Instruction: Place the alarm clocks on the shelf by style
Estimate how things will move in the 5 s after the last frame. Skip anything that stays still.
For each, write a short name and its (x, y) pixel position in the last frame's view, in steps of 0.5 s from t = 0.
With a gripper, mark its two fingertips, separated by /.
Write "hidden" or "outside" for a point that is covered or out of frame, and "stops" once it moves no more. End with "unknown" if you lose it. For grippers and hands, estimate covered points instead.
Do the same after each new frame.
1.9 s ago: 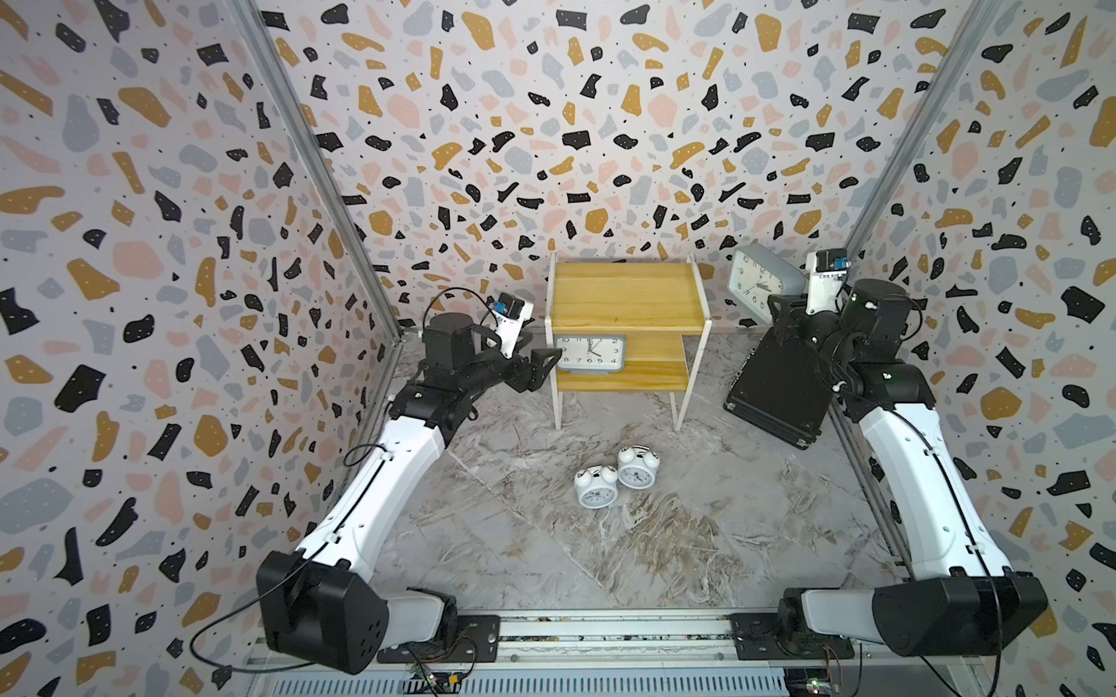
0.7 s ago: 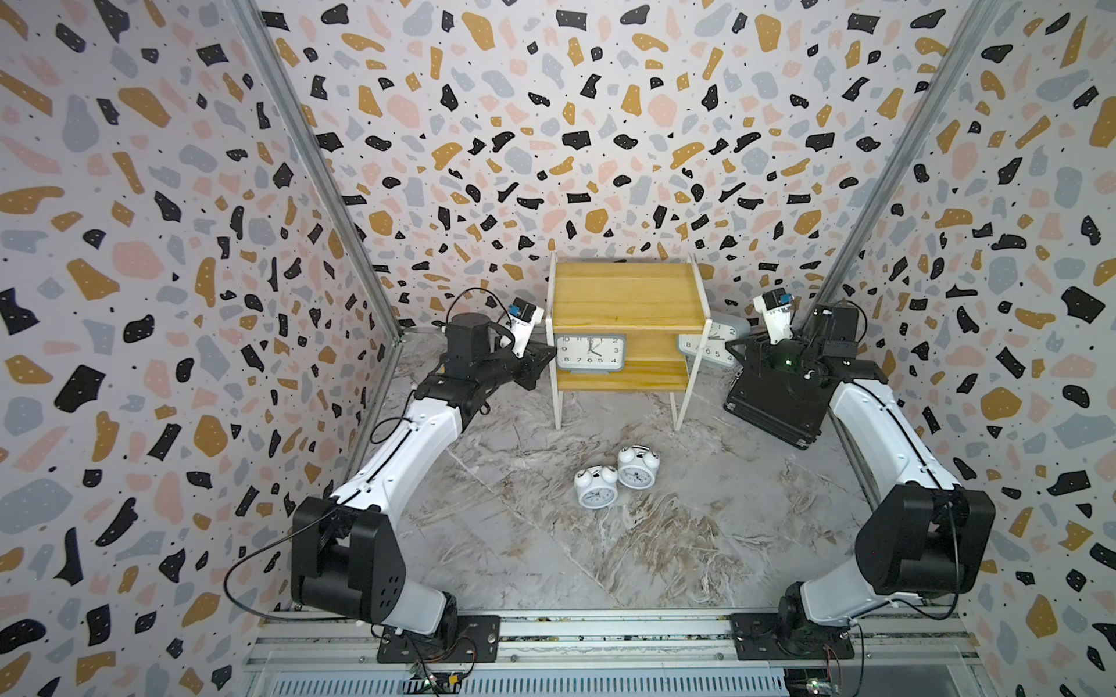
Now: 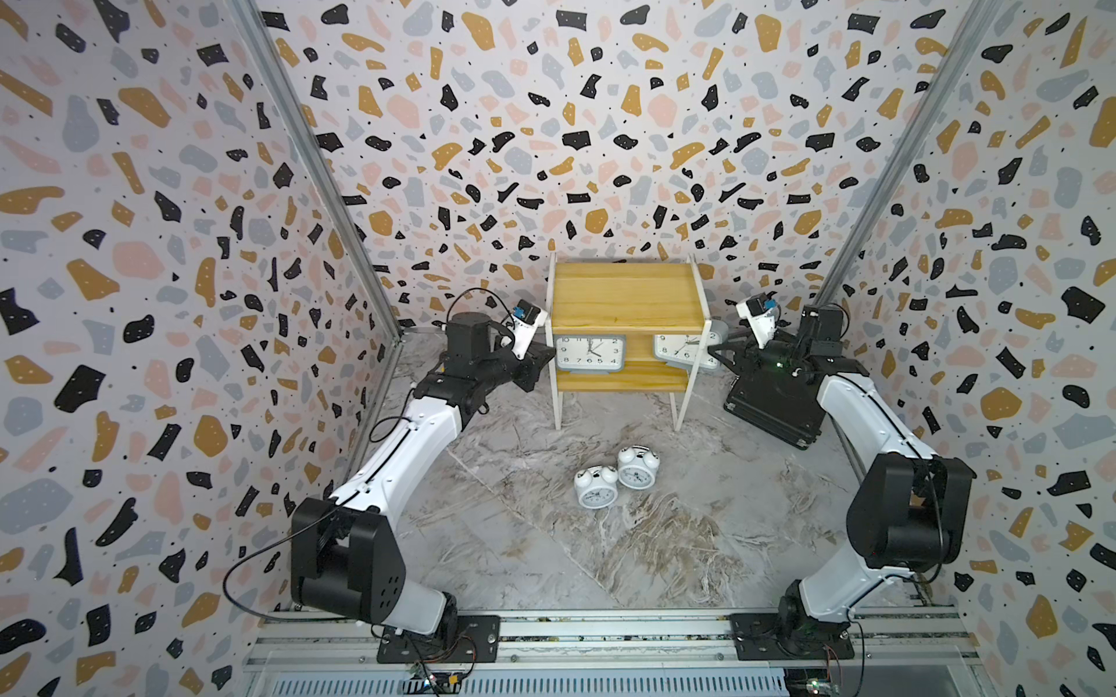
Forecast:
grey square alarm clock: (689, 347) (680, 349) (672, 350) (667, 352) stops

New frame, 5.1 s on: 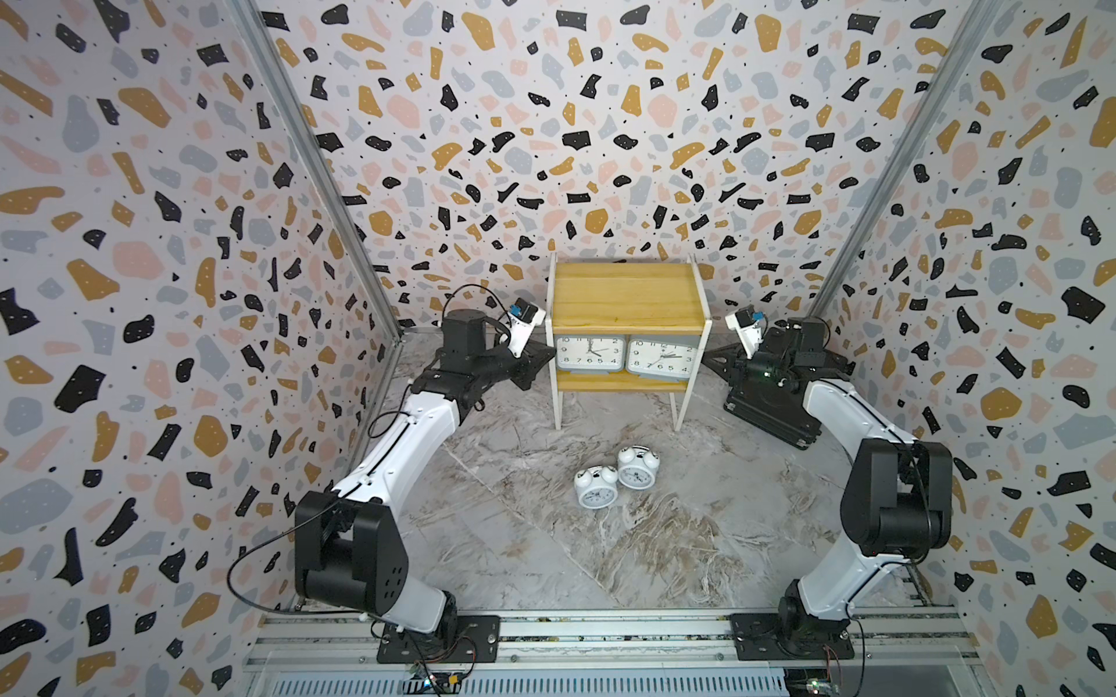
left gripper: (556, 350)/(553, 348) (556, 350)/(553, 348) (556, 351)/(553, 350) (561, 376)/(557, 372) (569, 416)/(564, 409) (577, 456)/(571, 445) (587, 474)/(580, 462) (596, 477)/(590, 464) (597, 477)/(591, 466) stops
right gripper: (699, 359)/(703, 355) (698, 359)/(703, 354) (710, 360)/(722, 353) (714, 378)/(731, 369) (710, 407)/(730, 398) (706, 436)/(728, 427) (699, 450)/(723, 441) (692, 453)/(716, 443) stops

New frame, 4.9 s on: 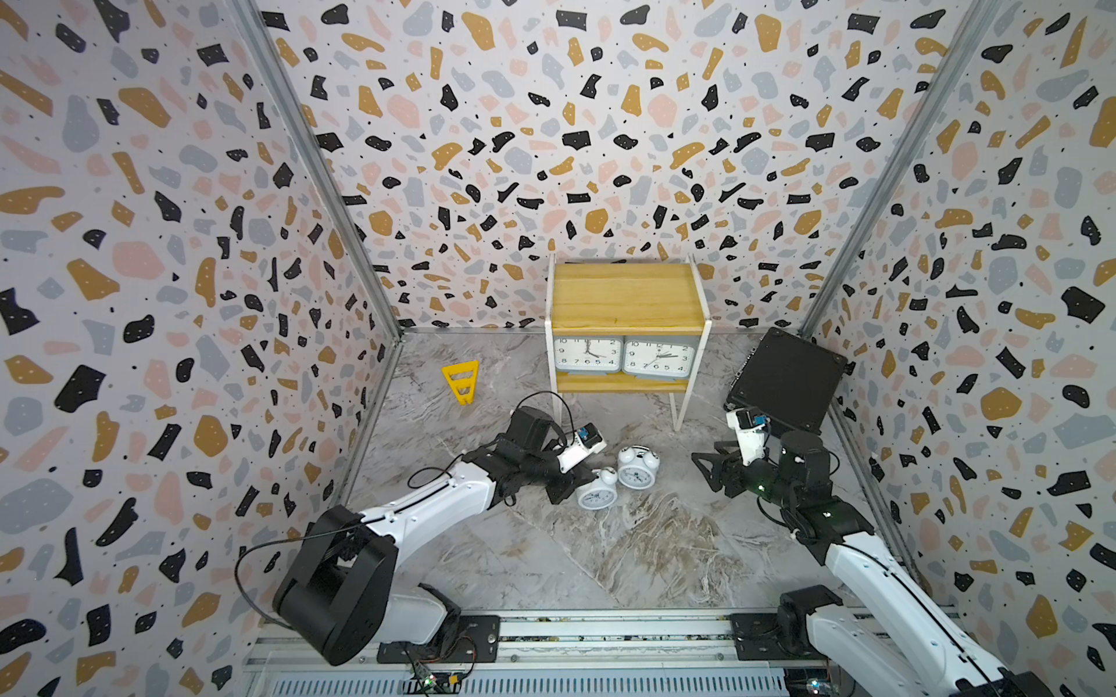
white twin-bell alarm clock: (596, 488) (602, 475) (610, 476) (616, 484) (617, 484) (626, 467) (630, 459) (627, 460) (625, 460) (619, 442) (611, 402)
left gripper: (600, 476)/(596, 472) (605, 461)/(602, 458) (613, 458)/(609, 454) (617, 461)/(613, 457) (616, 464)/(610, 452) (609, 465)/(599, 437) (608, 470)/(599, 433) (613, 475)/(605, 440) (612, 474)/(605, 444) (608, 457)/(601, 435) (604, 417)/(595, 399)
right gripper: (691, 455)/(713, 443) (666, 451)/(681, 432) (640, 461)/(648, 438) (624, 465)/(629, 450) (621, 459)/(625, 455) (633, 444)/(637, 439) (640, 438)/(643, 432) (637, 438)/(641, 433) (636, 437)/(639, 428) (659, 419)/(670, 395) (693, 385)/(713, 376)

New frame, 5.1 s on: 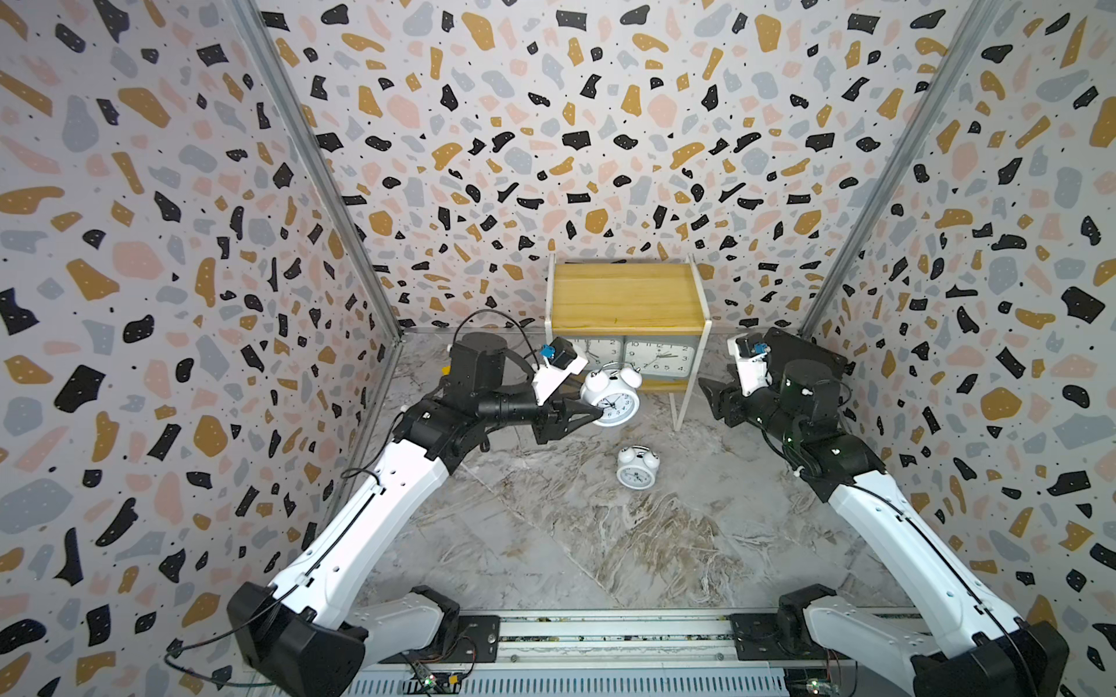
white twin-bell alarm clock: (610, 396) (603, 353) (594, 319) (590, 298) (591, 296) stops
left gripper: (603, 411)/(595, 394) (598, 371)/(589, 353) (590, 334)/(581, 319) (587, 313)/(578, 299) (589, 310)/(580, 297) (590, 308)/(581, 295) (591, 306)/(580, 292) (592, 308)/(576, 287) (590, 304)/(571, 284) (585, 300)/(566, 281) (581, 298)/(563, 279)
right gripper: (697, 380)/(718, 375) (695, 355)/(707, 354) (693, 346)/(702, 346) stops

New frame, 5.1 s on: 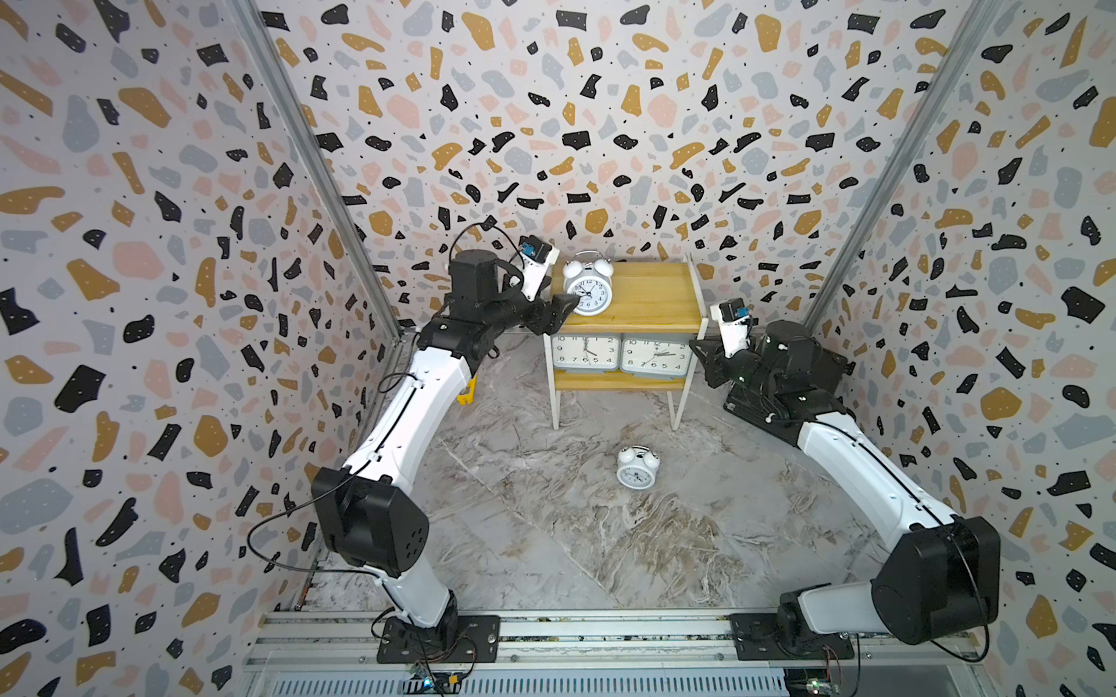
left gripper: (581, 298)/(563, 279) (581, 298)/(563, 279) (579, 294)/(556, 279) (564, 323)/(539, 314) (556, 365)/(533, 361) (553, 401)/(532, 399) (555, 409)/(532, 408) (555, 410)/(532, 408) (563, 415)/(541, 411) (597, 442)/(585, 424) (617, 452)/(608, 431)
right gripper: (689, 343)/(697, 343) (689, 343)/(697, 343) (680, 348)/(697, 345) (688, 373)/(710, 361) (681, 419)/(700, 405) (664, 452)/(679, 436) (648, 459)/(660, 446) (642, 455)/(650, 447) (643, 453)/(647, 449) stops

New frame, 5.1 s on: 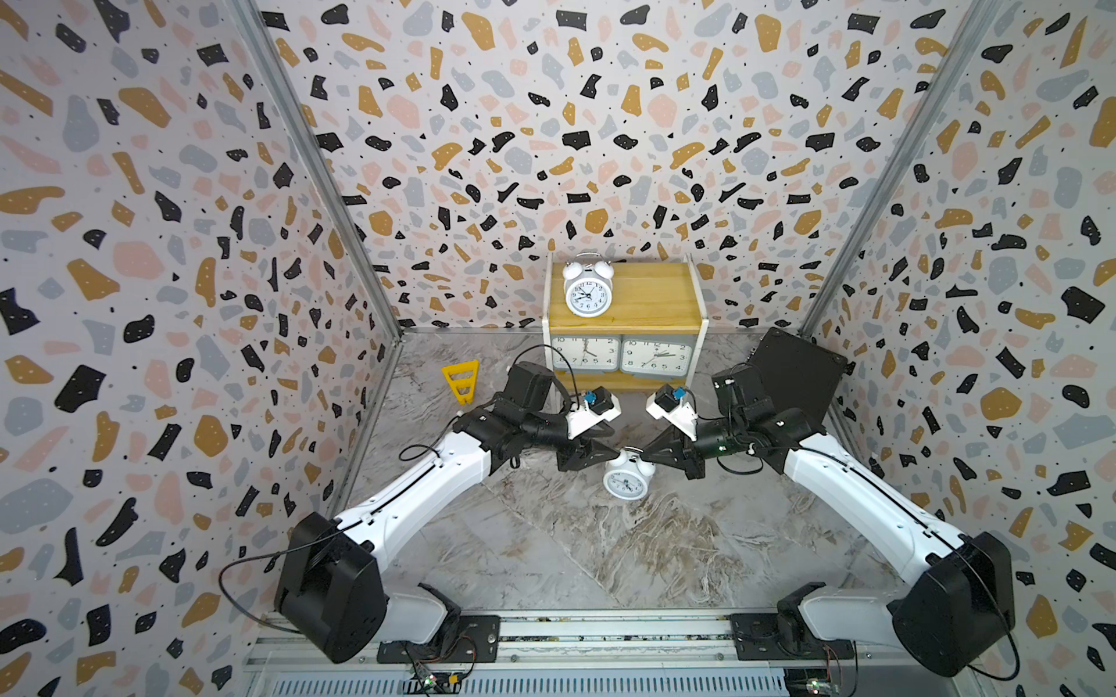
white twin-bell alarm clock: (628, 476) (628, 477) (625, 470) (623, 463) (625, 459) (631, 460) (634, 458) (643, 424) (654, 365) (656, 319) (657, 291)
left gripper: (621, 453)/(612, 432) (627, 453)/(621, 441) (628, 450)/(624, 445) (626, 446)/(623, 441) (626, 440)/(622, 436) (629, 437)/(625, 434) (624, 433)/(617, 419) (592, 402)/(577, 382) (557, 360)/(542, 358) (559, 352)/(551, 352) (561, 350)/(555, 350)
right gripper: (636, 457)/(640, 453) (636, 457)/(640, 453) (636, 459)/(642, 447) (640, 461)/(647, 438) (644, 464)/(653, 431) (645, 470)/(654, 436) (646, 467)/(655, 442) (651, 437)/(661, 418) (660, 379)/(669, 362) (663, 331)/(672, 316) (663, 303)/(673, 289)

